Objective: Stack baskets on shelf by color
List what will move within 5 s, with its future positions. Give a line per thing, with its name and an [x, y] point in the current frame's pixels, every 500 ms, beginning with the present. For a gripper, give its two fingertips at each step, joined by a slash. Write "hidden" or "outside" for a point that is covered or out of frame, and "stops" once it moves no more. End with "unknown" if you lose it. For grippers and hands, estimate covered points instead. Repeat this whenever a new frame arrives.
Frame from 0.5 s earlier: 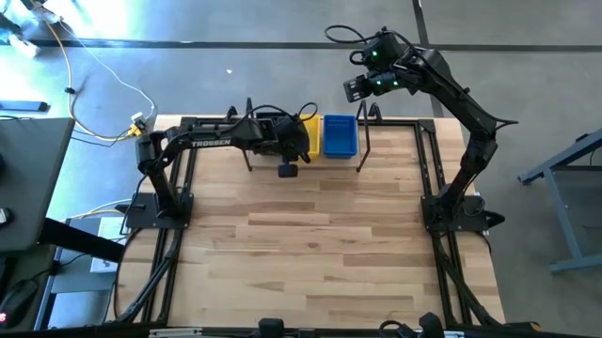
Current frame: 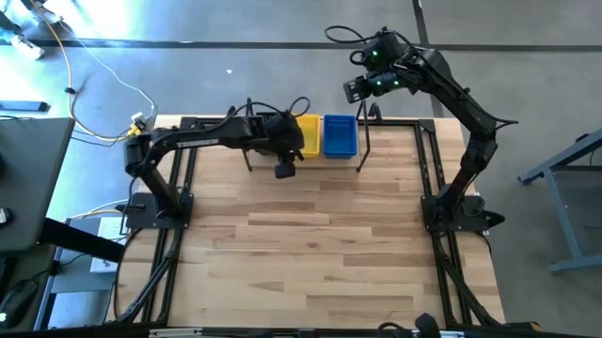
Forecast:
robot's left gripper: [296, 146]/[297, 154] [284, 161]/[286, 169] [265, 188]/[265, 196] [249, 196]/[248, 204] [243, 199]/[242, 206] [244, 194]/[244, 201] stops
robot's right gripper: [355, 89]/[361, 87] [343, 103]/[348, 100] [322, 114]/[326, 109] [315, 129]/[319, 124] [323, 126]/[328, 121] [364, 112]/[368, 106] [377, 119]/[382, 113] [379, 138]/[382, 132] [379, 156]/[381, 150] [373, 170]/[375, 165] [374, 178]/[375, 174]

